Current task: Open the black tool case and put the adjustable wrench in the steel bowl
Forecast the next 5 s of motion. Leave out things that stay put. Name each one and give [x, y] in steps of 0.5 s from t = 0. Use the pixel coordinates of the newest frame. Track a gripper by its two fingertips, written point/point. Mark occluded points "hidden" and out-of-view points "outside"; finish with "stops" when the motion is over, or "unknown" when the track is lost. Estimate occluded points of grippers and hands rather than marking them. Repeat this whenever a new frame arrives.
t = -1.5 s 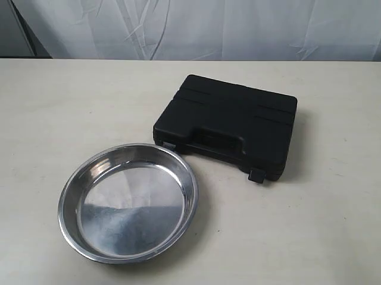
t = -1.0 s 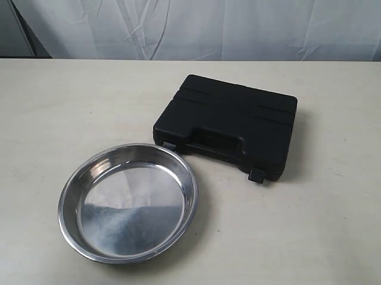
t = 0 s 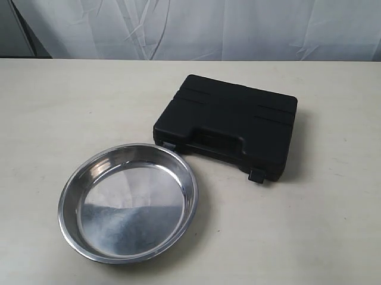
robot's right gripper: outside [241, 51]/[250, 44] [210, 149]/[216, 132] [212, 151]/[217, 134] [212, 157]/[217, 140] [209, 158]/[215, 142] [209, 167]/[214, 151] [208, 162]/[213, 146] [213, 159]/[215, 152] [214, 156]/[217, 148] [215, 142]/[217, 135]

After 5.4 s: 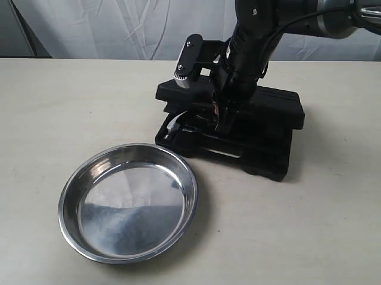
black tool case: [229, 128] [231, 115] [232, 107] [233, 101] [233, 92] [232, 87] [231, 84] [230, 81] [229, 79] [229, 78] [228, 92]
adjustable wrench with black handle: [238, 126] [240, 118] [240, 118] [241, 120] [240, 116] [239, 113] stops
robot's right gripper: [219, 119]/[221, 110] [229, 92]/[230, 83] [231, 72]/[232, 65] [237, 50]/[238, 43] [237, 36]/[238, 29] [233, 27]/[233, 19] [231, 17]/[231, 16] [240, 4]/[240, 4] [242, 7]/[242, 7] [240, 2]/[240, 2] outside

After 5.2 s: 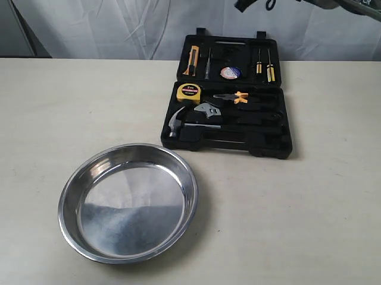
robot's right gripper: outside outside [248, 75]/[248, 75] [204, 98]/[204, 98] [248, 45]/[248, 45] [250, 84]/[250, 84] [216, 97]/[222, 86] [229, 117]/[231, 101] [229, 128]/[231, 112] [229, 123]/[230, 114] [225, 115]/[226, 107]

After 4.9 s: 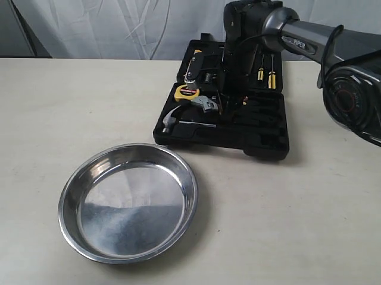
adjustable wrench with black handle: [236, 110] [220, 106] [182, 147] [159, 172] [146, 188] [133, 203] [131, 206] stops
robot's right gripper: [227, 117]/[228, 108] [212, 112]/[214, 104] [147, 132]/[150, 123] [126, 186]/[128, 174] [117, 197]/[121, 180] [160, 118]/[160, 118] [255, 88]/[255, 88] [375, 30]/[375, 30] outside outside outside

